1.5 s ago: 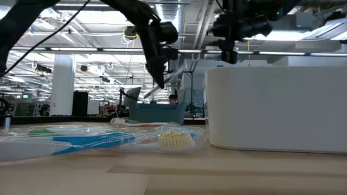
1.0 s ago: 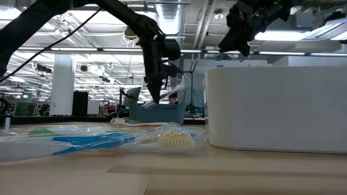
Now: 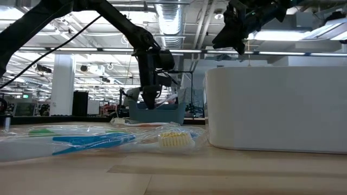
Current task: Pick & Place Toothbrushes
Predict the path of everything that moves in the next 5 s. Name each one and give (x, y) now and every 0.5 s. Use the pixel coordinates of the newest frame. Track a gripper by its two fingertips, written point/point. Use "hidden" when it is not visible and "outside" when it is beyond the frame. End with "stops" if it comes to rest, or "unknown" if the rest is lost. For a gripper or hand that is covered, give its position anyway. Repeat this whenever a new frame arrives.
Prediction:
wrapped grey-white toothbrush: (159, 106) (160, 110) (160, 114) stops
wrapped orange toothbrush: (145, 124) (145, 124) (145, 124) (145, 124) (145, 124) (145, 124) (145, 124) (145, 124) (145, 124) (145, 124) (152, 126)
robot's left gripper: (151, 111)/(151, 111) (154, 106)/(156, 109) (162, 80)/(166, 82) (178, 61)/(182, 58) (154, 91)/(154, 92) (137, 102)/(137, 102) (135, 110)/(135, 110) (132, 122)/(132, 122) (134, 115)/(134, 115) (129, 123)/(129, 123) (136, 127)/(136, 127)

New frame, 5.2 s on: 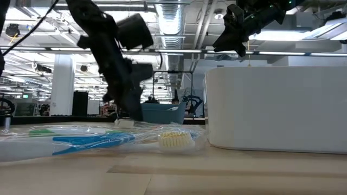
wrapped orange toothbrush: (156, 127) (158, 127) (158, 127) (158, 127) (158, 127) (158, 127) (157, 102) (153, 93) (151, 91) (150, 94) (153, 92)
robot's left gripper: (142, 122)/(142, 122) (160, 87)/(161, 86) (157, 110)/(161, 105) (157, 112)/(160, 108) (153, 130)/(156, 128) (147, 132)/(148, 132) (149, 99)/(149, 99) (141, 91)/(141, 91) (143, 85)/(143, 85) (140, 92)/(140, 92) (145, 90)/(145, 90)
robot's right gripper: (213, 45)/(214, 49) (214, 46)/(215, 50) (214, 46)/(215, 50) (217, 50)/(218, 53) (218, 52)/(219, 55) (218, 52)/(219, 55) (213, 44)/(213, 48) (208, 32)/(207, 38) (184, 61)/(182, 70) (177, 82)/(176, 88) (178, 86)/(178, 91)

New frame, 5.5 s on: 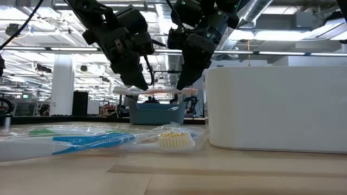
wrapped orange toothbrush: (155, 91) (156, 91) (158, 91) (162, 93) (167, 94) (175, 93) (199, 88) (279, 69) hidden hidden hidden
robot's left gripper: (147, 89)/(147, 89) (147, 89)/(147, 89) (148, 89)/(148, 88) (150, 87)/(150, 87) (163, 80)/(164, 80) (165, 80)/(165, 80) (168, 77)/(168, 77) (175, 70)/(175, 69) (179, 63)/(179, 62) (180, 60)/(180, 60) (181, 58)/(181, 58)
robot's right gripper: (178, 89)/(178, 92) (179, 91)/(179, 92) (180, 91)/(180, 92) (184, 94)/(184, 94) (184, 94)/(184, 94) (186, 94)/(186, 95) (207, 86)/(207, 86) (284, 81)/(284, 81) outside outside outside

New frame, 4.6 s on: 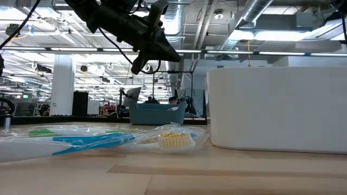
robot's left gripper: (180, 59)/(180, 59) (181, 58)/(181, 58) (181, 56)/(182, 56) (182, 56)/(182, 56) (182, 56)/(182, 55) (182, 56)/(182, 55) (184, 51)/(184, 51) (194, 20)/(194, 20) (172, 10)/(172, 10) (123, 68)/(123, 68) (143, 100)/(143, 99)
robot's right gripper: outside outside outside outside outside outside outside outside (330, 36)/(330, 36) (271, 14)/(271, 14) (270, 13)/(270, 13)

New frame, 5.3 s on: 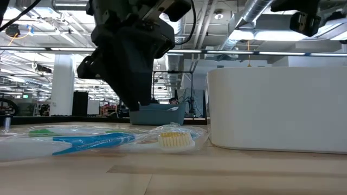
wrapped green toothbrush: (103, 133) (103, 133) (99, 131) (67, 93) (35, 55) (3, 16) hidden hidden hidden hidden hidden
wrapped blue toothbrush: (95, 144) (95, 144) (92, 140) (90, 140) (87, 141) stops
robot's left gripper: (137, 110)/(145, 106) (130, 124)/(147, 119) (114, 147)/(117, 147) (122, 64)/(123, 63) outside outside outside outside outside outside outside
robot's right gripper: (272, 12)/(272, 12) (272, 13)/(272, 13) (274, 13)/(274, 13) (274, 14)/(274, 14) (269, 16)/(269, 16) (255, 21)/(255, 21) (241, 22)/(241, 22) (238, 28)/(238, 28) (237, 26)/(237, 26) (236, 24)/(236, 24) outside

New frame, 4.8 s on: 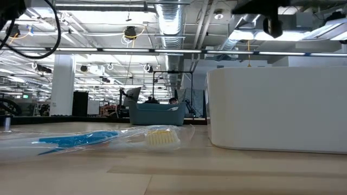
wrapped blue toothbrush: (85, 142) (85, 142) (85, 142) (85, 142) (85, 142) (85, 142) (85, 142) (85, 142) (85, 142) (81, 143) (77, 143)
robot's left gripper: outside outside outside outside (80, 16)/(80, 16) (54, 102)/(54, 102) (74, 104)/(78, 101) (59, 128)/(76, 123) (48, 136)/(62, 133) (58, 136)/(71, 133) (39, 171)/(43, 171)
robot's right gripper: (233, 15)/(233, 15) outside outside outside outside outside outside outside outside stops

